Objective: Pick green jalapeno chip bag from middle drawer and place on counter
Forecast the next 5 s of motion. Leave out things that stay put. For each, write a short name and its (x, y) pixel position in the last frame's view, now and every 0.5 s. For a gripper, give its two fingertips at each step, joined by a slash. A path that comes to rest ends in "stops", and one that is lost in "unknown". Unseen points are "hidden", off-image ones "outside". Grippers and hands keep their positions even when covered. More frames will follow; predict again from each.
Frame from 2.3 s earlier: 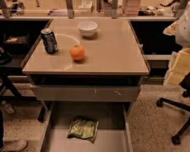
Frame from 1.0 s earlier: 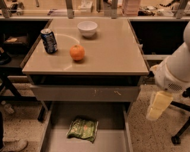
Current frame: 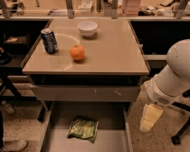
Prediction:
robot gripper: (144, 130)/(145, 84) (132, 138)/(133, 95) (120, 147)/(121, 106) (118, 147)/(119, 108) (110, 147)/(113, 110) (104, 144)/(110, 110) (97, 146)/(104, 113) (91, 149)/(98, 115) (84, 146)/(92, 114) (82, 142)/(90, 113) (82, 141)/(89, 113)

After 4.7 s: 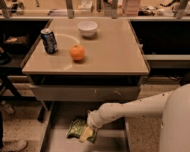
green jalapeno chip bag: (83, 129) (83, 129) (83, 129) (83, 129) (83, 129) (82, 130) (81, 130) (81, 130) (81, 132) (84, 131) (89, 130)
robot gripper: (81, 141)/(89, 112) (82, 141)/(89, 113) (81, 142)/(89, 115) (82, 143)/(89, 116) (82, 144)/(90, 117) (83, 142)/(90, 119) (83, 137)/(88, 121) (83, 133)/(86, 127) (83, 134)/(86, 128) (86, 134)/(88, 128) (92, 134)/(94, 127)

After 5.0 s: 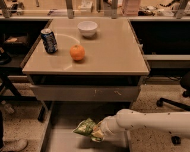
green jalapeno chip bag: (89, 130) (95, 126) (98, 124) (101, 120) (105, 110) (107, 107) (108, 98) (108, 83) (107, 68) (109, 55) (113, 50)
robot gripper: (92, 134)/(94, 127) (98, 131)/(101, 125) (100, 129)/(103, 123) (104, 125)/(106, 118) (109, 116)/(112, 108) (110, 113)/(113, 105) (112, 105)/(115, 97) (113, 90)/(116, 82) (112, 75)/(115, 66) (113, 61)/(115, 53) (115, 55)/(118, 48)

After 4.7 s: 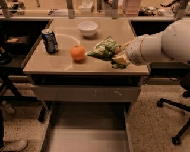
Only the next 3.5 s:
green jalapeno chip bag: (110, 52) (114, 48) (116, 49) (116, 51) (115, 53) (116, 54) (117, 57) (117, 60)
robot gripper: (113, 58)/(116, 50) (117, 54)/(120, 46) (118, 53)/(121, 46) (117, 55)/(120, 48) (117, 57)/(120, 50) (116, 58)/(120, 49) (113, 64)/(122, 45) (112, 69)/(124, 42)

